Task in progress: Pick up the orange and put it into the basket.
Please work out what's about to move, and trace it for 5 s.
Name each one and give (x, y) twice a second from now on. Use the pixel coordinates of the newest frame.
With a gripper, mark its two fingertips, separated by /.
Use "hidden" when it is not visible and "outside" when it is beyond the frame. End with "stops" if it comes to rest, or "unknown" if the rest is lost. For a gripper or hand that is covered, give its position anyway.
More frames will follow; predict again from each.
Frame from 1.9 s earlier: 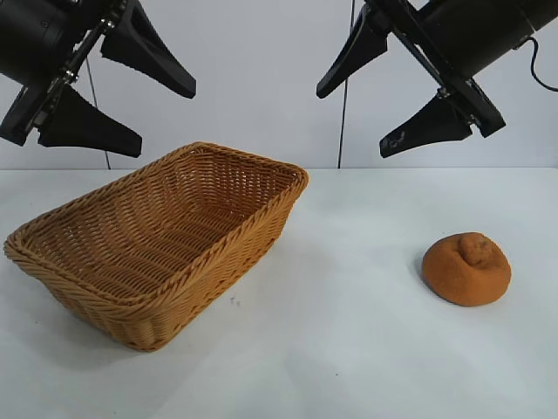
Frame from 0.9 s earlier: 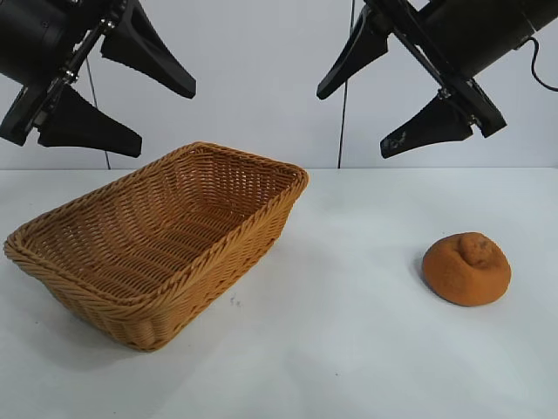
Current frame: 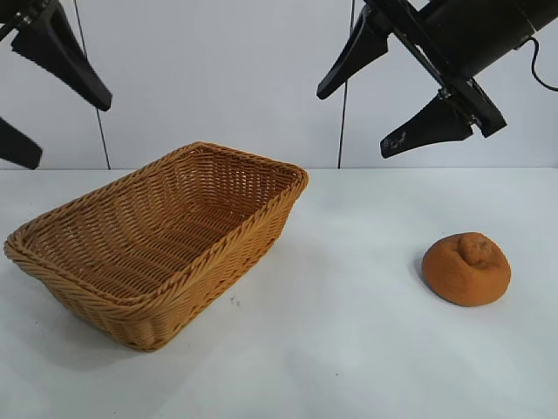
woven wicker basket: (157, 244) (157, 244) (157, 244) (157, 244) (157, 246) (171, 216) (201, 203) (207, 232) (212, 256) stops
left gripper: (108, 106)/(38, 162) (49, 156)/(1, 208) (74, 212)/(18, 271) (94, 264)/(32, 327) (77, 280)/(52, 317) (73, 247)/(59, 263) (94, 209)/(72, 214) (105, 223)/(82, 224) (124, 227)/(92, 233) (119, 161)/(57, 179) (5, 130)/(0, 144)

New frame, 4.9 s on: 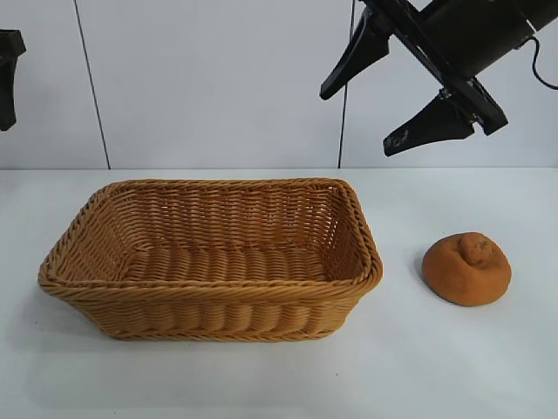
orange with knobby top: (466, 269) (466, 269) (466, 269) (466, 269) (466, 269) (466, 269) (467, 271) (458, 220) (446, 153) (387, 105) (276, 169)
right gripper: (323, 97)/(385, 152) (323, 98)/(386, 153) (327, 105)/(392, 157) (331, 113)/(397, 162) (399, 124)/(476, 147) (439, 168)/(518, 184) (440, 246)/(516, 259) (436, 218)/(498, 221) (435, 154)/(478, 147) (384, 107)/(415, 92) (275, 171)/(304, 157)

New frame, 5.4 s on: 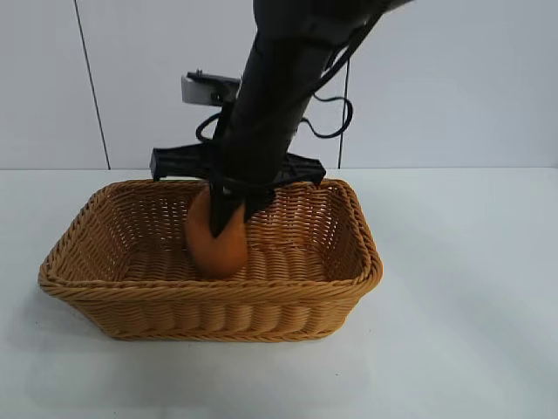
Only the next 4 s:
orange with knobby top: (216, 233) (218, 246) (220, 253) stops
right gripper: (215, 236)/(242, 223) (200, 193)/(267, 183) (230, 143)/(316, 138) (354, 99)/(434, 100) (469, 115)/(547, 121) (487, 155)/(556, 161) outside outside outside

